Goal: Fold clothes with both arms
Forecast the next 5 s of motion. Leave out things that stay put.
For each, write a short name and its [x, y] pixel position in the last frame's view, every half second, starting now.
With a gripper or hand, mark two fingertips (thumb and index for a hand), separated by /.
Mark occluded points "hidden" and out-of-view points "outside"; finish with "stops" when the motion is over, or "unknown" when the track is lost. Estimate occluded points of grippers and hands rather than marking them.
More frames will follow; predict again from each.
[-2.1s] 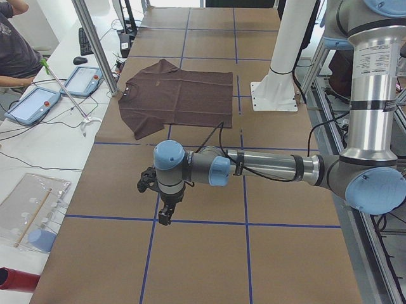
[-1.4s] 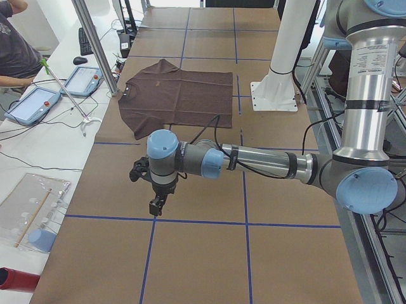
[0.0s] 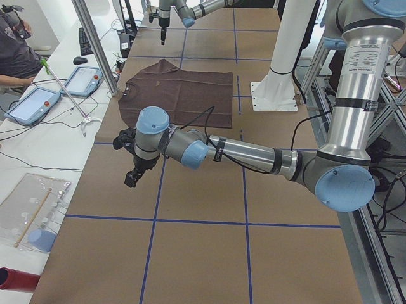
black handheld device: [15, 22] [19, 29] [23, 37] [19, 36] [16, 34] [18, 35] [22, 37] [25, 39] [34, 30] [46, 18] [83, 12]
human hand on the left: [33, 79]/[36, 82] [27, 62]/[33, 65] [21, 45]/[31, 48] [15, 40]/[27, 40] [12, 40]/[24, 39] [13, 40]/[25, 40] [16, 40]/[28, 42] [18, 40]/[30, 43] [28, 35]/[40, 38] [41, 28]/[52, 31] [53, 37]/[63, 40]
human hand on the right: [20, 25]/[27, 32] [25, 30]/[29, 35] [29, 34]/[32, 38] [25, 32]/[28, 35] [22, 29]/[26, 31] [22, 28]/[26, 31] [23, 29]/[28, 32] [24, 30]/[29, 33] [33, 29]/[39, 32] [46, 27]/[54, 30] [81, 15]/[87, 15]
robot's right gripper: [164, 45]/[165, 39] [163, 58]/[165, 52] [166, 62]/[167, 56] [164, 64]/[165, 57] [163, 64]/[164, 57] [164, 64]/[165, 57] [164, 63]/[164, 61] [162, 61]/[162, 61] [157, 63]/[158, 63] [154, 72]/[154, 72] [155, 76]/[155, 75]

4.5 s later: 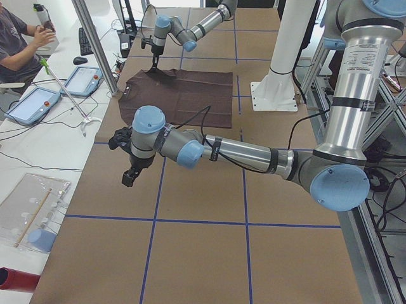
black handheld device: [44, 18] [81, 12] [117, 6] hidden hidden hidden hidden hidden hidden hidden hidden
human hand on the left: [40, 28]/[51, 30] [52, 37]/[62, 39] [64, 46]/[72, 47] [64, 46]/[73, 47] [54, 56]/[61, 58] [43, 67]/[49, 70] [32, 78]/[36, 81] [30, 81]/[34, 84] stops
human hand on the right: [44, 27]/[52, 30] [79, 15]/[85, 16] [112, 4]/[117, 3] [115, 12]/[120, 11] outside outside outside outside outside outside outside
robot's left gripper: [130, 184]/[145, 167] [130, 184]/[145, 167] [127, 179]/[142, 162] [129, 152]/[137, 137] [138, 135]/[142, 121] [139, 135]/[142, 122] [138, 140]/[140, 127] [138, 142]/[140, 130] [138, 142]/[140, 129] [138, 141]/[140, 132] [138, 137]/[139, 133]
robot's right gripper: [154, 72]/[154, 72] [155, 76]/[155, 75] [157, 77]/[157, 71] [167, 61]/[169, 54] [176, 50]/[178, 44] stops

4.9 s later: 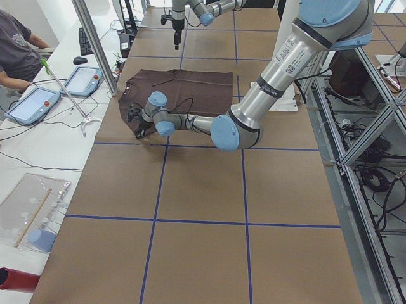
robot's left gripper: [138, 138]/[139, 133] [138, 131]/[138, 130] [137, 112]/[137, 112] [147, 102]/[147, 101] [153, 101]/[153, 100] [157, 96]/[157, 87] [173, 97]/[175, 85] [181, 96]/[185, 83] [181, 92]/[185, 79] stops
robot's right gripper: [178, 50]/[180, 44] [178, 50]/[180, 44] [178, 50]/[180, 44] [178, 50]/[180, 44] [178, 50]/[180, 44] [180, 50]/[182, 44] [199, 52]/[201, 46] [220, 66]/[222, 60] [228, 72]/[230, 66] [230, 76]/[232, 69] [231, 76]/[232, 70]

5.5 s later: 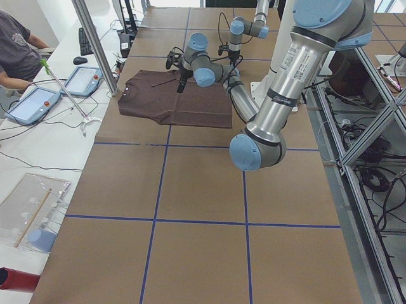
brown T-shirt: [177, 98] [177, 98] [177, 97] [177, 97] [177, 97] [177, 97] [177, 97] [177, 97] [177, 97] [177, 97] [185, 96]
robot's left gripper: [179, 92]/[183, 79] [179, 95]/[183, 82] [200, 113]/[200, 98] [224, 122]/[220, 110] [227, 129]/[222, 117] [228, 131]/[222, 120] [228, 131]/[223, 120] [228, 129]/[225, 123] [228, 128]/[226, 123] [228, 124]/[228, 123] [231, 113]/[231, 113]
robot's right gripper: [232, 75]/[232, 74] [231, 73]/[231, 73] [229, 68]/[229, 68] [227, 67]/[227, 67] stops

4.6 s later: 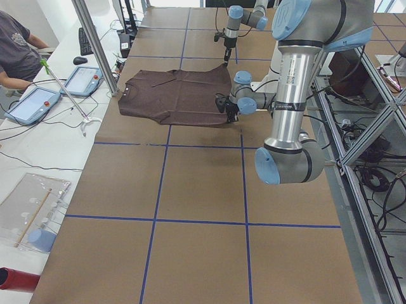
brown T-shirt: [177, 96] [187, 95] [197, 94] [194, 96] [192, 97] [189, 97] [186, 97] [183, 97] stops
robot's left gripper: [228, 123]/[228, 122] [234, 109]/[234, 109] [252, 99]/[252, 99] [260, 96]/[260, 95] [223, 99]/[223, 99] [188, 107]/[188, 106] [167, 114]/[167, 114] [162, 114]/[162, 114] [161, 116]/[161, 110] [162, 114]/[162, 102] [165, 107]/[166, 94]
robot's right gripper: [226, 66]/[226, 66] [229, 62]/[229, 62] [245, 53]/[245, 53] [250, 50]/[250, 50] [220, 52]/[220, 52] [193, 53]/[193, 53] [177, 57]/[177, 57] [172, 60]/[173, 60] [172, 61]/[173, 60] [175, 64]/[179, 59] [195, 72]/[198, 65]

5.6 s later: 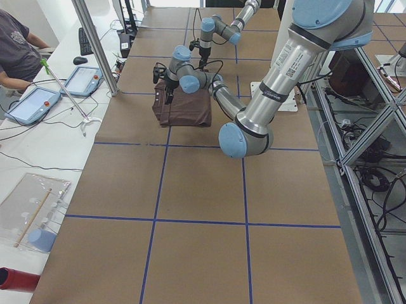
brown T-shirt: [183, 99] [183, 99] [185, 98] [195, 93] [213, 86] [213, 86] [213, 86] [213, 86] [212, 87] [210, 87] [209, 88]
robot's left gripper: [166, 104]/[167, 91] [166, 104]/[167, 91] [166, 103]/[167, 91] [166, 101]/[167, 88] [167, 100]/[168, 87] [184, 104]/[183, 92] [210, 112]/[204, 100] [220, 114]/[214, 105] [220, 115]/[216, 109] [218, 112]/[218, 112] [208, 111]/[208, 110]
robot's right gripper: [202, 73]/[205, 67] [205, 73]/[205, 71] [207, 71]/[207, 71] [227, 67]/[227, 67] [247, 64]/[247, 64] [242, 63]/[242, 59] [224, 57]/[226, 53] [219, 55]/[222, 52] stops

